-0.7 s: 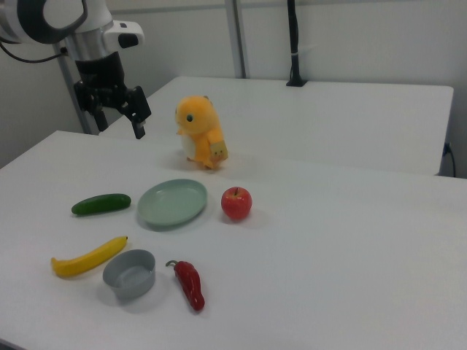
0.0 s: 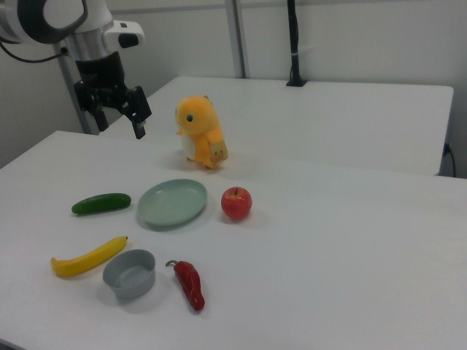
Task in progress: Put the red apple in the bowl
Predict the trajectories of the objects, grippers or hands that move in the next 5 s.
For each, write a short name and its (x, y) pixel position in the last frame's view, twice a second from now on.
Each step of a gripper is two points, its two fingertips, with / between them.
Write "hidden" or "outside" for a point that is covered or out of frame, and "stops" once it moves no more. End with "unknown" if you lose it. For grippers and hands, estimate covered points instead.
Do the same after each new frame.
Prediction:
red apple: (236, 203) (236, 203) (236, 203) (236, 203) (236, 203) (236, 203) (237, 204) (239, 204) (241, 204) (242, 205) (206, 202)
gripper: (140, 136)/(107, 130) (140, 136)/(107, 130) (144, 140)/(111, 133) (167, 135)/(135, 129) (204, 144)/(173, 137) (221, 162)/(192, 155) (241, 179)/(213, 173) (252, 194)/(224, 191) (256, 203)/(229, 202) (254, 204)/(231, 204) (243, 175)/(219, 176)

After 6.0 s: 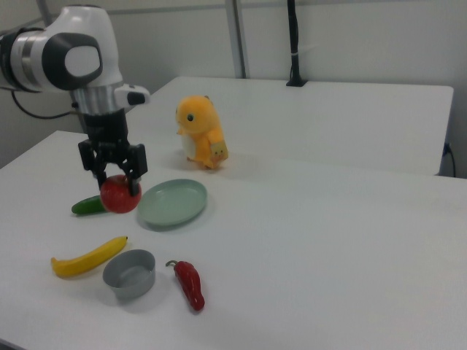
red apple: (120, 194) (116, 245) (120, 250) (124, 256) (126, 262) (124, 268) (123, 272) stops
gripper: (135, 193)/(108, 189) (129, 247)/(103, 242) (134, 253)/(111, 247) (136, 260)/(113, 252) (139, 261)/(113, 252) (141, 254)/(113, 245) (145, 195)/(117, 185) (128, 156)/(100, 144) (117, 137)/(87, 126) (115, 136)/(85, 124) (127, 131)/(93, 122)

